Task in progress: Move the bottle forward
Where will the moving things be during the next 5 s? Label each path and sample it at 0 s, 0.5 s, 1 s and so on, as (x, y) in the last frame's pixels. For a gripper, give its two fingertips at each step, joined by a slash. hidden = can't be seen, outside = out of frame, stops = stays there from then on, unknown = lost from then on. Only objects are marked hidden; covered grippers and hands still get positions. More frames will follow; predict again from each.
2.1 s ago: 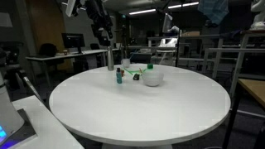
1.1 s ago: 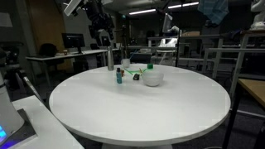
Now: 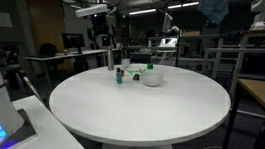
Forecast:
gripper: (113, 46)/(98, 48) (110, 53)/(94, 53) (108, 55)/(92, 54) (107, 54)/(91, 52) (107, 54)/(91, 52) (107, 54)/(92, 53) (108, 55)/(95, 54) (113, 60)/(101, 60) (117, 62)/(105, 62) (120, 63)/(108, 63) (124, 66)/(113, 66)

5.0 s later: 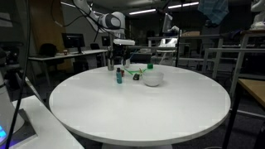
gripper: (124, 66)/(113, 66) (126, 69)/(116, 70) (126, 70)/(115, 70) (125, 72)/(115, 71) (125, 73)/(114, 72) (125, 74)/(114, 73) (124, 75)/(114, 74) (121, 75)/(110, 73) stops

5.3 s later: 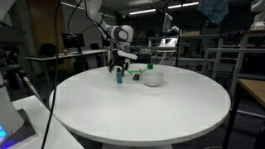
small teal bottle with dark cap: (119, 76) (117, 77) (116, 77) (116, 71) (111, 68) (106, 68) (104, 70) (101, 73) (97, 78) (92, 81) (89, 83)
gripper: (122, 75)/(111, 73) (119, 76)/(113, 75) (118, 76)/(114, 76) (118, 73)/(114, 72) (114, 67)/(109, 66) (107, 68)/(102, 67) (106, 68)/(101, 69) (104, 72)/(98, 73) (100, 77)/(94, 77) (95, 80)/(89, 80) (92, 82)/(86, 82)

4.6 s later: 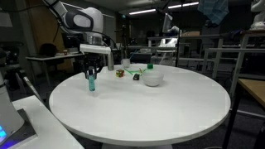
small teal bottle with dark cap: (92, 81) (89, 83) (88, 84) (87, 88) (86, 89) (86, 89) (86, 89) (86, 90) (88, 91) stops
gripper: (94, 80)/(88, 80) (92, 82)/(86, 82) (91, 84)/(85, 84) (90, 87)/(83, 87) (89, 89)/(83, 88) (89, 89)/(83, 88) (89, 89)/(83, 88) (89, 89)/(82, 89) (91, 89)/(85, 89) stops

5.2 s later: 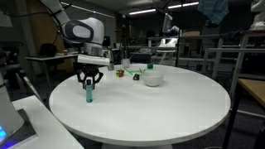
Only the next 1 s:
gripper: (92, 90)/(86, 90) (93, 90)/(85, 90) (97, 89)/(81, 88)

